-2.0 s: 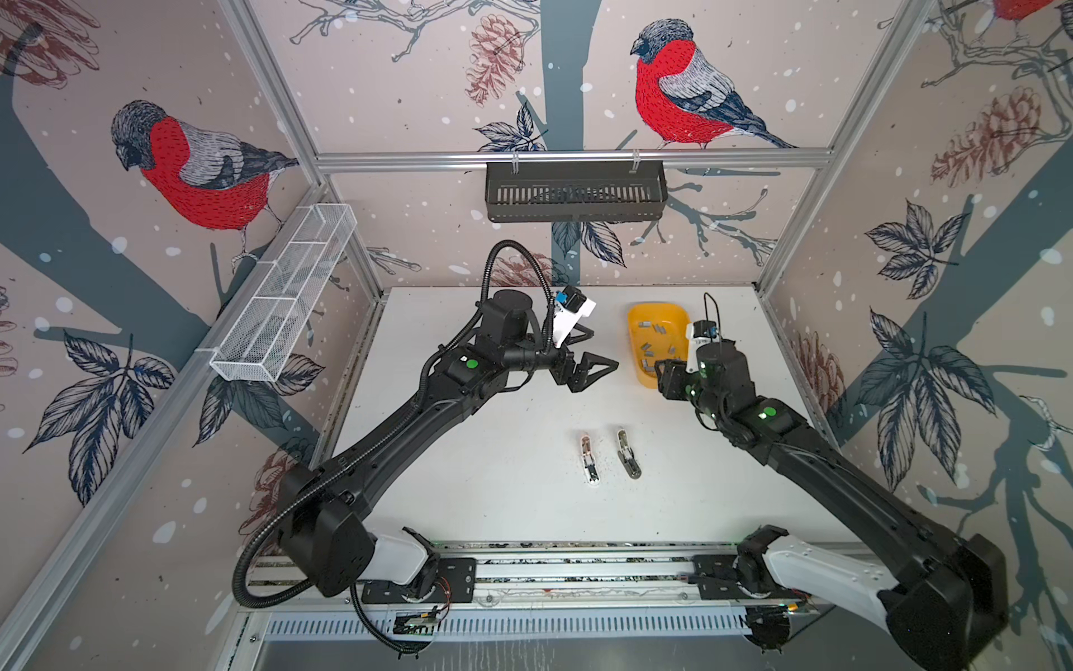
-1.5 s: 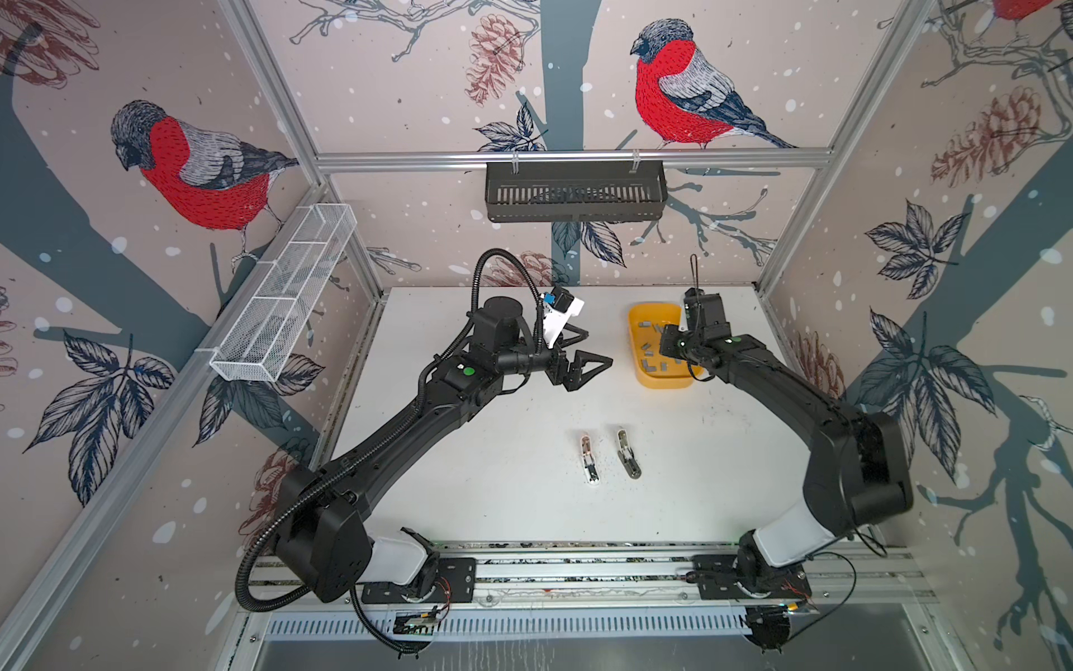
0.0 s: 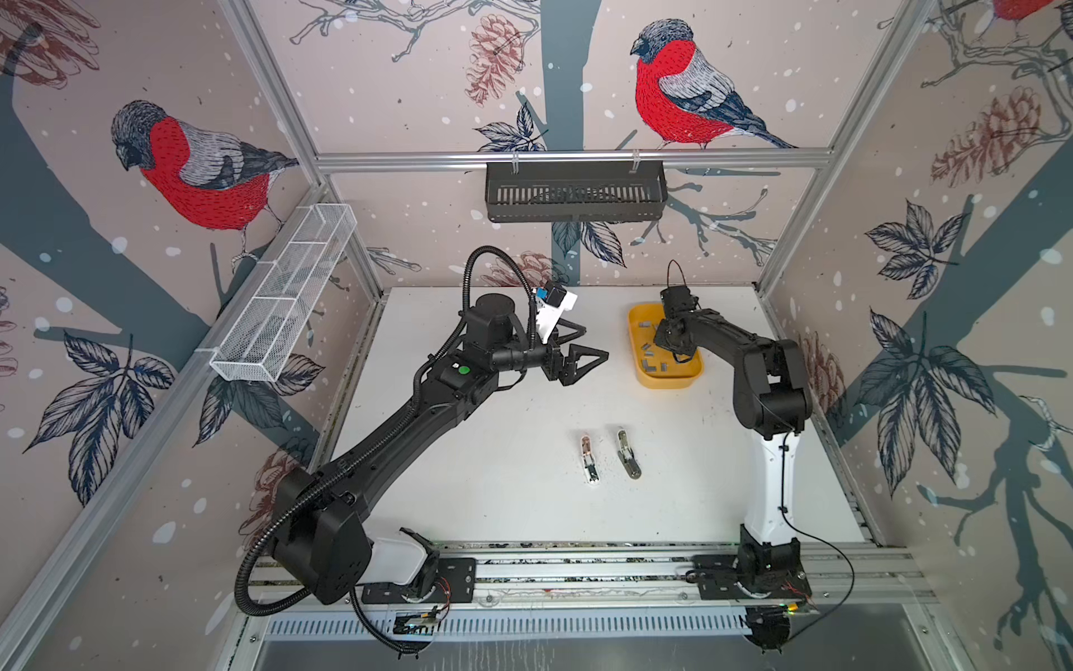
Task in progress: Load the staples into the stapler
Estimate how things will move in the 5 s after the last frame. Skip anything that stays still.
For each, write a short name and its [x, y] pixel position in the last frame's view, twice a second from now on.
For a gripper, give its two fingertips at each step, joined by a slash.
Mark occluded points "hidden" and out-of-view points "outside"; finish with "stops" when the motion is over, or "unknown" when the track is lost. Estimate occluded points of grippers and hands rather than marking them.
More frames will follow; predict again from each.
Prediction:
robot's right gripper: [668, 342]/[673, 344] [666, 339]/[671, 340] [664, 340]/[669, 342] [667, 339]/[671, 340] [665, 342]/[670, 344] [666, 346]/[671, 347] [666, 345]/[670, 346] [666, 343]/[667, 343] [672, 330]/[673, 330] [652, 353]/[653, 353] [623, 379]/[623, 379]

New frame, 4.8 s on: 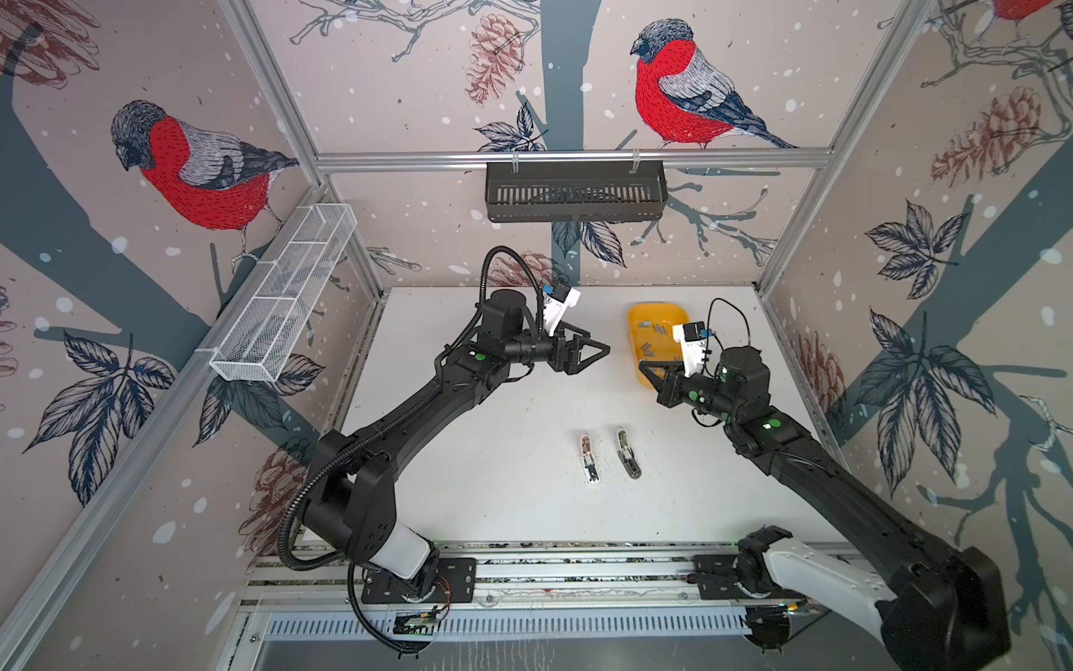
robot's left gripper: [590, 335]/[608, 349] [563, 320]/[585, 334] [546, 313]/[573, 328] [542, 307]/[570, 324] [541, 309]/[569, 326] [542, 310]/[569, 327] [542, 310]/[569, 327] [542, 311]/[570, 328] [541, 310]/[569, 327] [529, 335]/[564, 357] [529, 417]/[563, 428]
robot's right gripper: [639, 366]/[640, 366] [595, 406]/[596, 406] [563, 440]/[564, 439] [545, 460]/[546, 459] [539, 457]/[541, 457] [546, 456]/[547, 456] [547, 459]/[549, 459] [543, 460]/[550, 459] [549, 458]/[562, 455] [591, 459]/[608, 455] [610, 473]/[629, 464]

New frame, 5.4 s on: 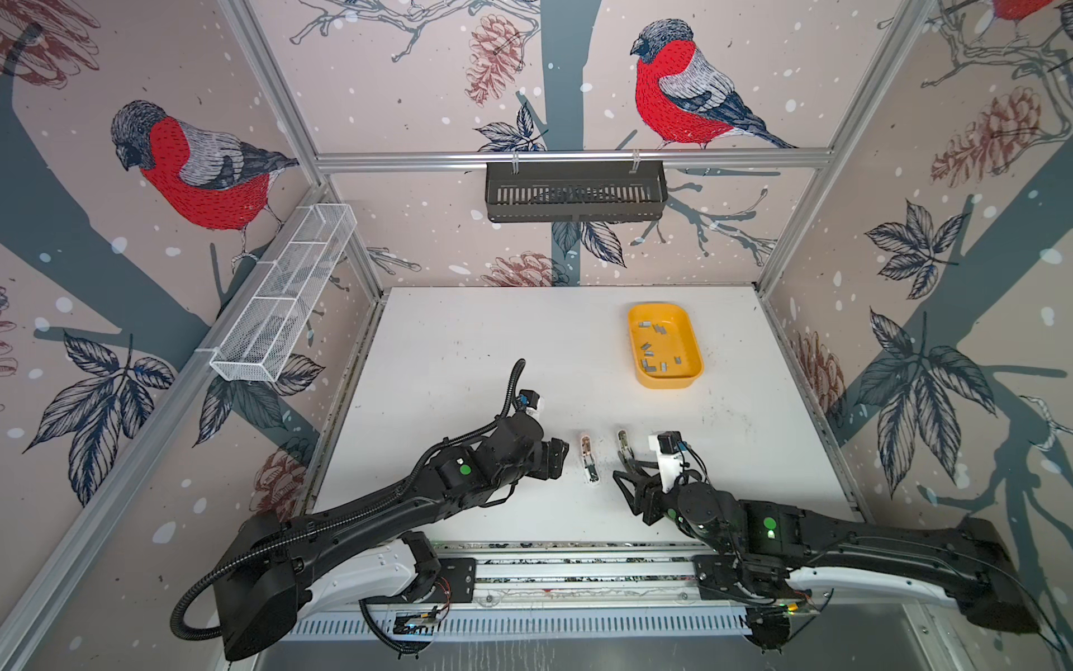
silver staple strip: hidden hidden hidden hidden hidden hidden hidden hidden hidden [567, 415] [580, 396]
robot's left gripper: [534, 441]/[567, 447] [528, 463]/[553, 468] [541, 461]/[558, 463] [545, 461]/[555, 462] [543, 465]/[553, 465] [544, 467]/[552, 468] [546, 464]/[551, 465] [543, 469]/[545, 470] [551, 455]/[553, 455] [562, 422]/[563, 422] [579, 400]/[580, 400]
robot's right gripper: [615, 473]/[634, 464] [617, 457]/[637, 449] [615, 456]/[635, 448] [614, 454]/[631, 448] [615, 455]/[631, 450] [617, 456]/[632, 451] [619, 457]/[634, 452] [625, 456]/[640, 452] [627, 451]/[641, 448] [625, 411]/[635, 409] [622, 400]/[624, 398]

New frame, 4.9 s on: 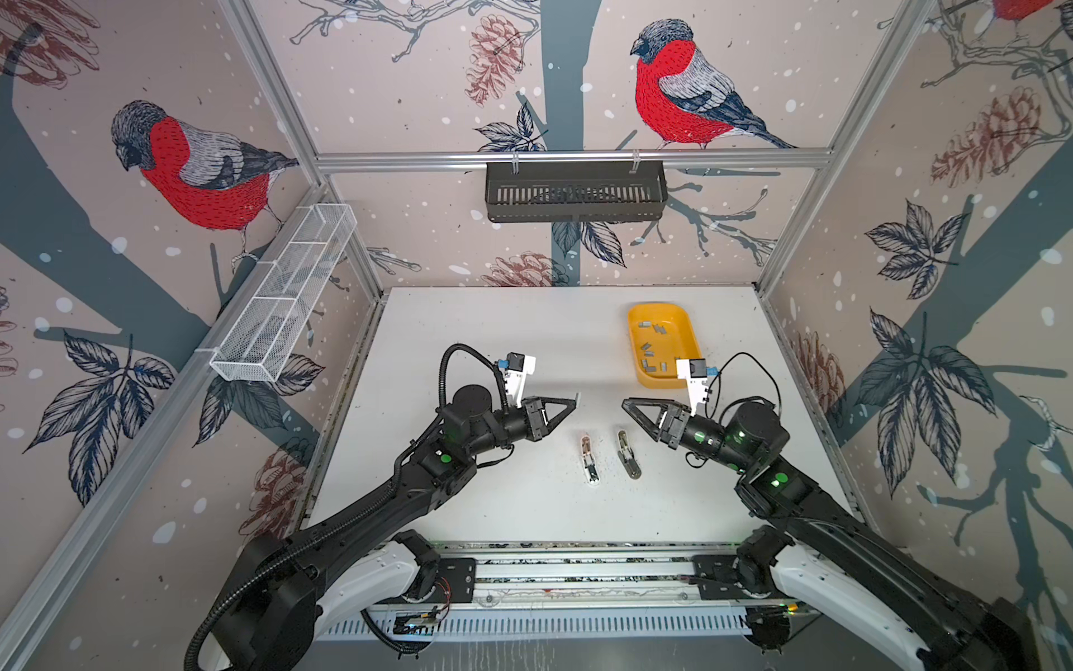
silver staple strip: [577, 398] [588, 393] [594, 393] [597, 398] [599, 401] [599, 402] [599, 403] [599, 403] [601, 401] hidden hidden
robot's left gripper: [574, 404]/[575, 404] [585, 393]/[585, 393] [591, 396]/[591, 397] [596, 401]/[596, 402] [597, 403]/[597, 403] [597, 404]/[597, 404] [597, 403]/[597, 404] [595, 403]/[596, 403] [587, 397]/[589, 400] [579, 370]/[590, 381] [583, 365]/[604, 403]
robot's right gripper: [624, 402]/[628, 401] [618, 389]/[616, 387] [608, 389]/[604, 385] [603, 389]/[599, 385] [600, 390]/[597, 388] [598, 390]/[596, 389] [597, 389]/[596, 388] [597, 389]/[596, 388] [599, 390]/[598, 389] [620, 400]/[622, 399] [638, 437]/[642, 435]

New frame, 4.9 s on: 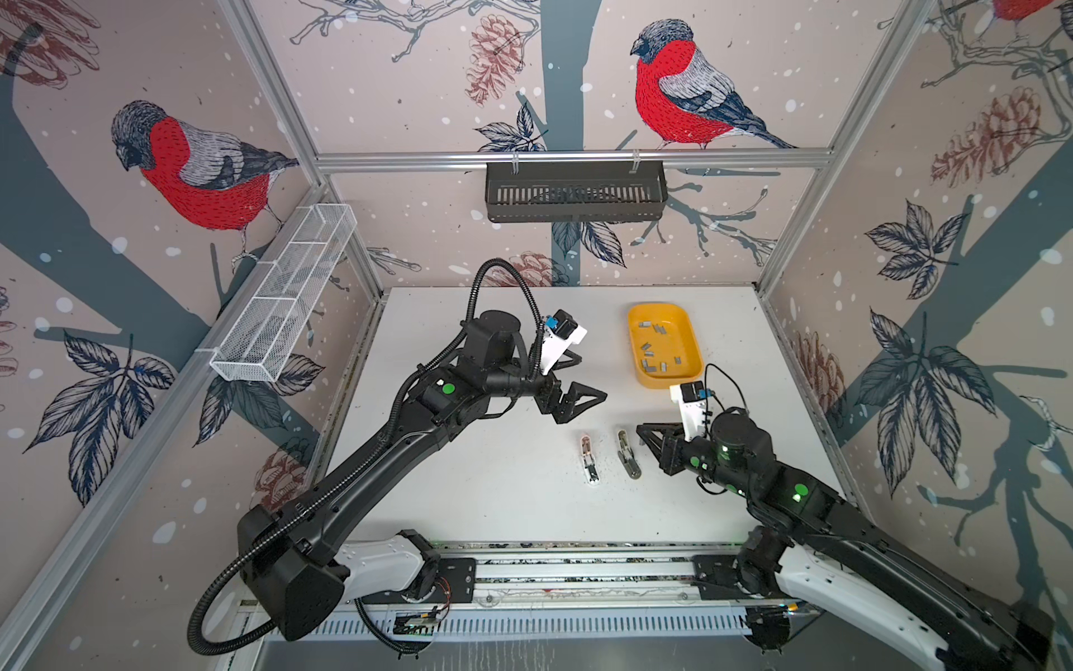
robot's left gripper: [582, 360]/[605, 396] [604, 406]/[618, 449] stops
robot's right gripper: [637, 429]/[642, 427] [641, 448]/[646, 447] [641, 454]/[646, 453] [633, 453]/[638, 451] [632, 450]/[637, 448] [629, 450]/[634, 448] [626, 453]/[631, 451] stops

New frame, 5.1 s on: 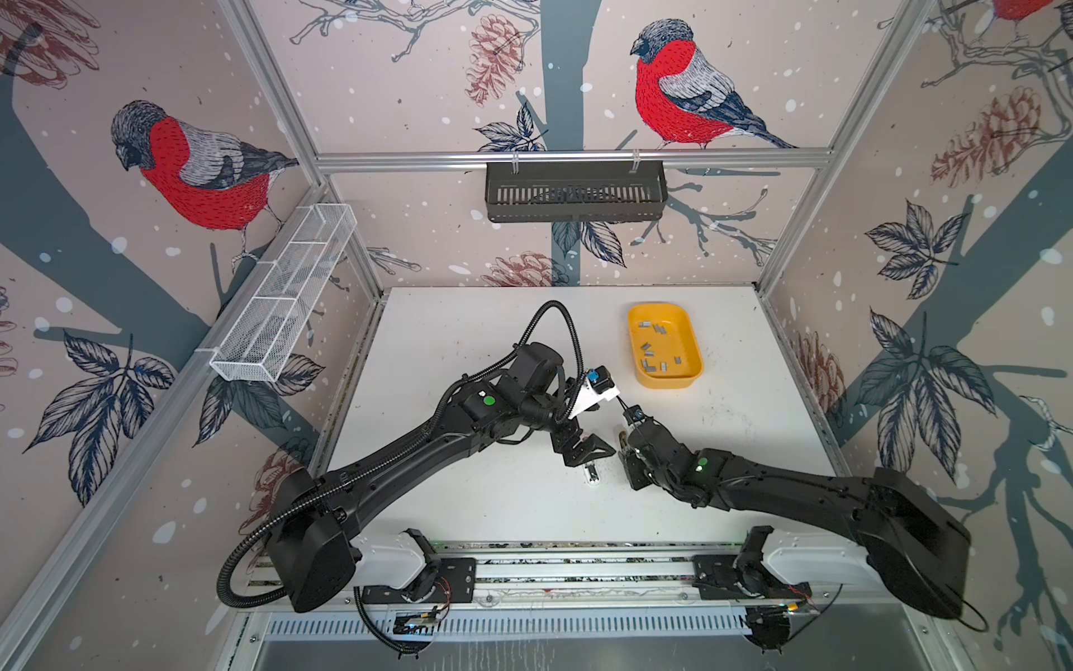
robot's left gripper: [599, 409]/[613, 453] [596, 405]/[611, 449] [570, 373]/[594, 413] [560, 365]/[588, 402] [561, 366]/[589, 402] [563, 368]/[591, 404] [565, 369]/[592, 405] [566, 369]/[593, 405] [566, 369]/[593, 405] [543, 352]/[573, 382] [505, 333]/[538, 353]
robot's right gripper: [625, 458]/[633, 455] [621, 440]/[630, 437] [657, 375]/[668, 375] [662, 334]/[670, 336] [652, 335]/[659, 337] [659, 326]/[666, 327] [659, 327]/[665, 328] [659, 327]/[664, 329] [660, 329]/[663, 329] [658, 323]/[660, 323] [582, 376]/[585, 376]

